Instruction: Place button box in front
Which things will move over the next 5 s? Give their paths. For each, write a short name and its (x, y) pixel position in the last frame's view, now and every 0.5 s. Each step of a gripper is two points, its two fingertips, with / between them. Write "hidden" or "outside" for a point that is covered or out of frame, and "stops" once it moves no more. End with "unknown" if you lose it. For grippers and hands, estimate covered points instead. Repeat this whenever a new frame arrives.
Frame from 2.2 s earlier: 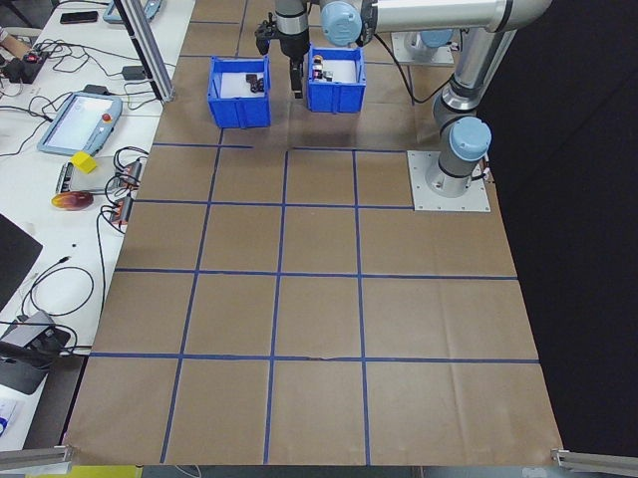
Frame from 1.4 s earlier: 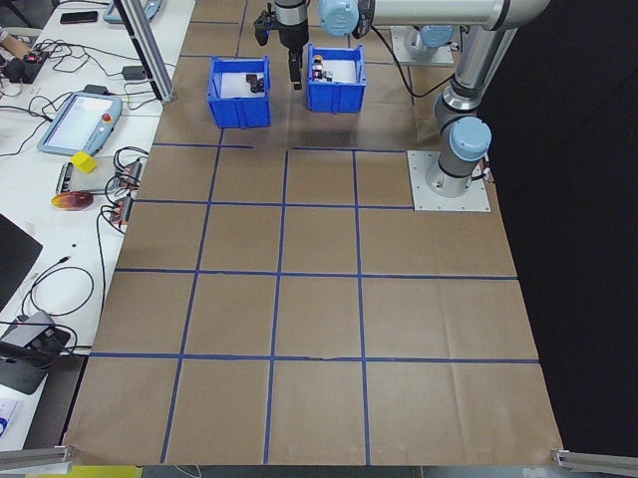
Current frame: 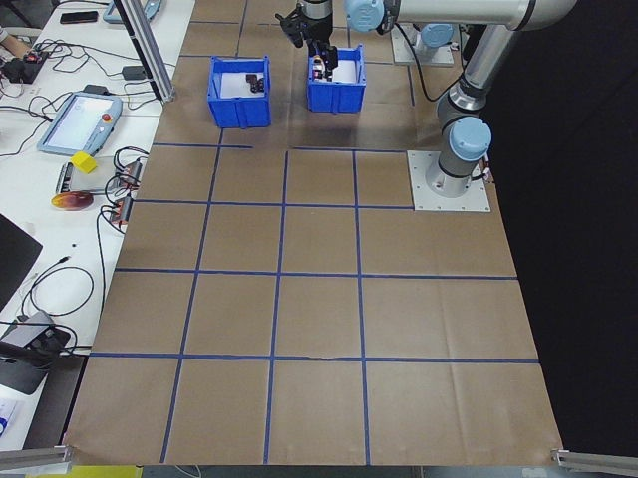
blue bin with black parts: (239, 92) (239, 92) (239, 92) (239, 92) (239, 92) (239, 92) (237, 92) (235, 90) (234, 65) (233, 40) (241, 15)
robot's left gripper: (327, 76)/(313, 58) (349, 61)/(326, 53) (370, 54)/(345, 54) (377, 60)/(352, 62) (378, 71)/(355, 72) (382, 67)/(359, 70) (379, 69)/(357, 71) (373, 73)/(353, 74) (364, 76)/(361, 77) (361, 75)/(361, 75) (352, 72)/(352, 72)
robot's right gripper: outside (285, 6)/outside (274, 35)/(252, 27) (279, 49)/(255, 47) (276, 70)/(251, 69) (276, 82)/(254, 81) (266, 85)/(260, 84) (261, 80)/(260, 80) (258, 60)/(257, 59) (260, 31)/(259, 31) (266, 6)/(265, 6)

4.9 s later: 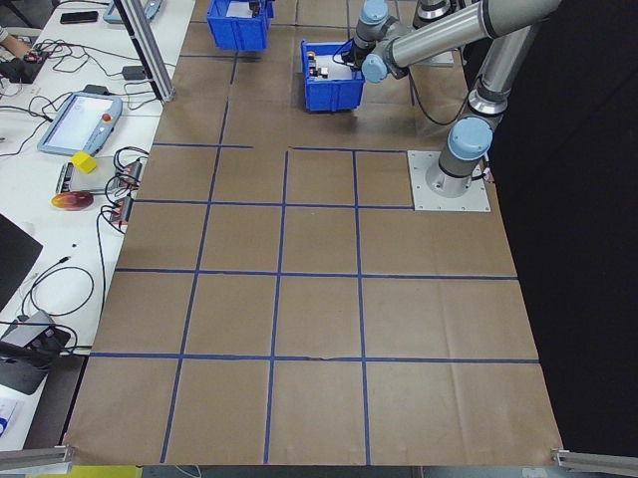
blue bin with black parts: (239, 18) (248, 6) (265, 3) (280, 4) (289, 3) (295, 5) (301, 8) (309, 17) (317, 29) (325, 41) (331, 57)
blue bin with coloured buttons: (332, 77) (314, 82) (288, 83) (257, 81) (246, 88) stops
robot's left gripper: (355, 71)/(355, 71) (337, 79)/(337, 79) (310, 78)/(310, 78) (284, 78)/(282, 78) (283, 80)/(260, 77) (288, 74)/(265, 67) (315, 68)/(294, 54) (343, 71)/(333, 51) (347, 72)/(348, 53) (341, 71)/(346, 52) (334, 70)/(340, 51)
robot's right gripper: (265, 10)/(264, 10) outside outside outside outside outside outside (337, 3)/(335, 3) (343, 16)/(342, 16) (350, 31)/(349, 30) (354, 45)/(352, 45)

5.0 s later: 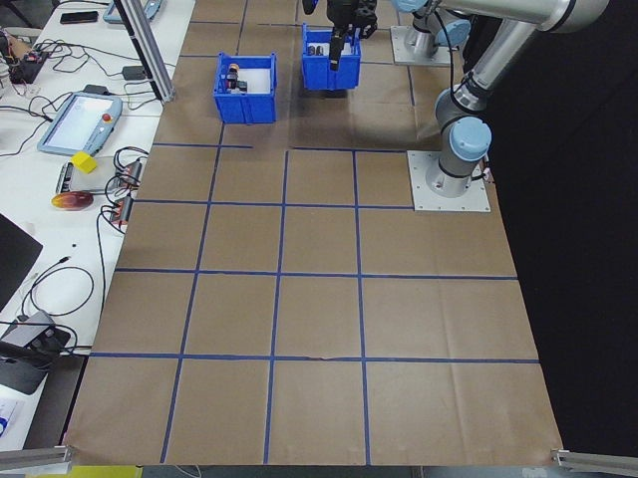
blue bin with black parts: (331, 59) (333, 72) (334, 79) stops
robot's left gripper: (334, 70)/(340, 51) (338, 68)/(343, 50) (343, 70)/(349, 52) (344, 72)/(349, 54) (339, 74)/(344, 56) (339, 78)/(343, 60) (338, 80)/(342, 62) (338, 81)/(342, 63) (325, 77)/(330, 59) (320, 73)/(323, 55) (326, 73)/(326, 53)
robot's right gripper: (354, 47)/(353, 46) (357, 63)/(355, 63) (368, 69)/(346, 65) (365, 65)/(343, 60) (361, 41)/(338, 35) (340, 12)/(320, 2) outside outside outside stops

